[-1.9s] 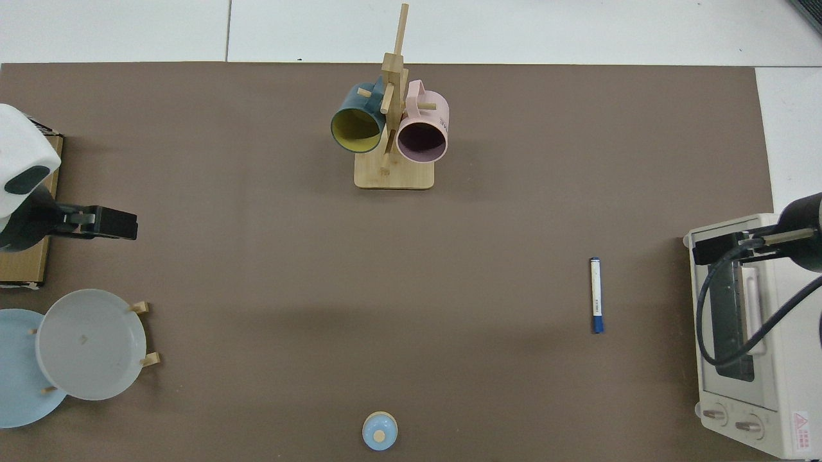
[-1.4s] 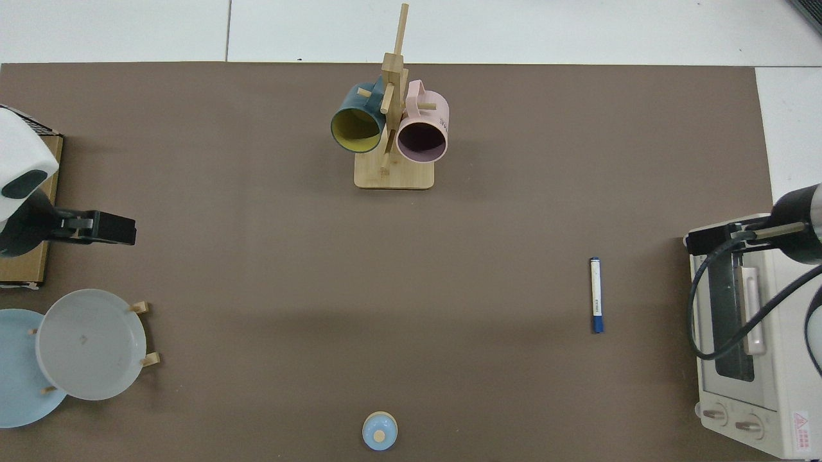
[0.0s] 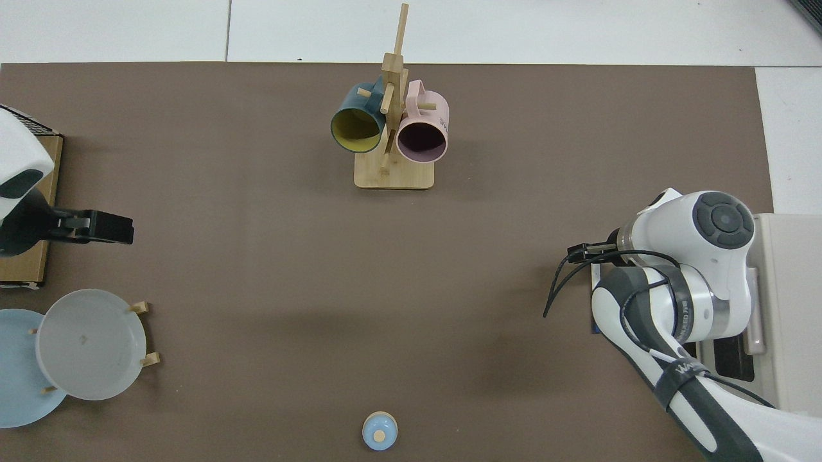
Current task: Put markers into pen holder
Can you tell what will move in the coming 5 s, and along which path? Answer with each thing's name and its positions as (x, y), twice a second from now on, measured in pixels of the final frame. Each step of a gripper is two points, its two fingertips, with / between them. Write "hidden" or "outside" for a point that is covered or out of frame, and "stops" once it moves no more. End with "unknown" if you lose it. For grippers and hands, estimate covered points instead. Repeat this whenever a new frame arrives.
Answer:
white marker with blue cap: (596, 295) (596, 295) (596, 295) (595, 291) (572, 269) (519, 255) (456, 247) (402, 247) (390, 248) stops
robot's left gripper: (117, 234)/(44, 231) (117, 229)/(44, 226) (131, 227)/(57, 222) (173, 246)/(101, 234) (213, 270)/(154, 243) (240, 274)/(200, 225) (302, 292)/(270, 241) (360, 301)/(334, 247) (373, 294)/(357, 247) (369, 276)/(362, 250) (366, 259)/(364, 253)
robot's right gripper: (615, 258)/(570, 260) (609, 272)/(565, 269) (600, 273)/(577, 271) (591, 270)/(583, 269) (582, 241)/(574, 238) (532, 237)/(524, 231) (478, 238)/(473, 229) (426, 246)/(423, 235) (409, 248)/(406, 237) stops

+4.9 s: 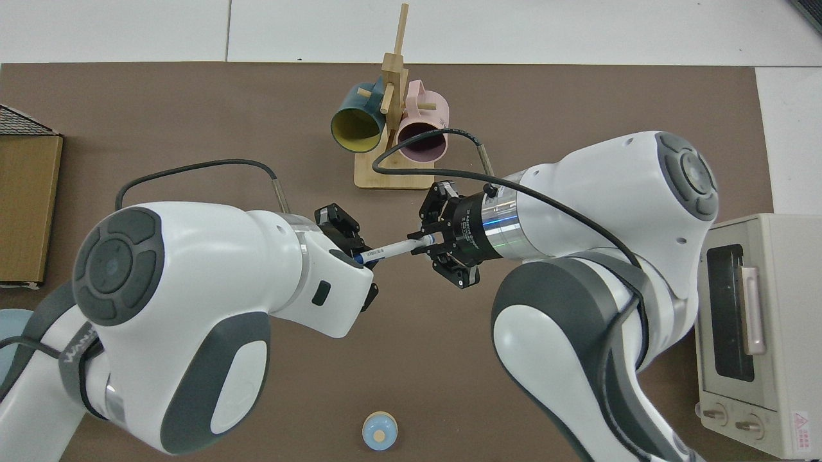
white marker with blue cap: (389, 250) (395, 249) (345, 246) (210, 222) (98, 207) hidden hidden hidden hidden hidden hidden
robot's left gripper: (366, 262)/(363, 252) (369, 258)/(367, 251) (333, 259)/(331, 253) (190, 235)/(188, 229) (29, 209)/(26, 203) outside outside outside outside outside outside
robot's right gripper: (410, 250)/(407, 239) (422, 265)/(410, 222) (480, 274)/(449, 224) (628, 249)/(579, 223) (706, 209)/(645, 215) (752, 200)/(688, 214) (739, 225)/(678, 236) stops

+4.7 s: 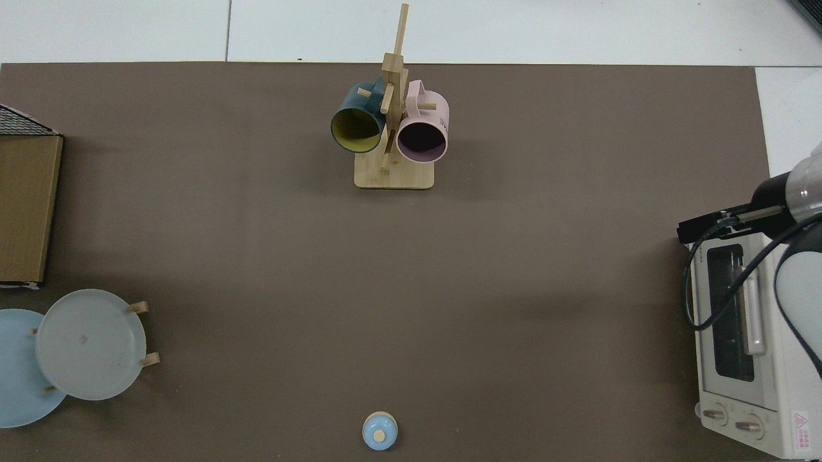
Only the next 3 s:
robot's left gripper: outside outside outside (94, 222)/(56, 173) (184, 223)/(122, 208) (118, 211)/(51, 214) (107, 225)/(38, 223)

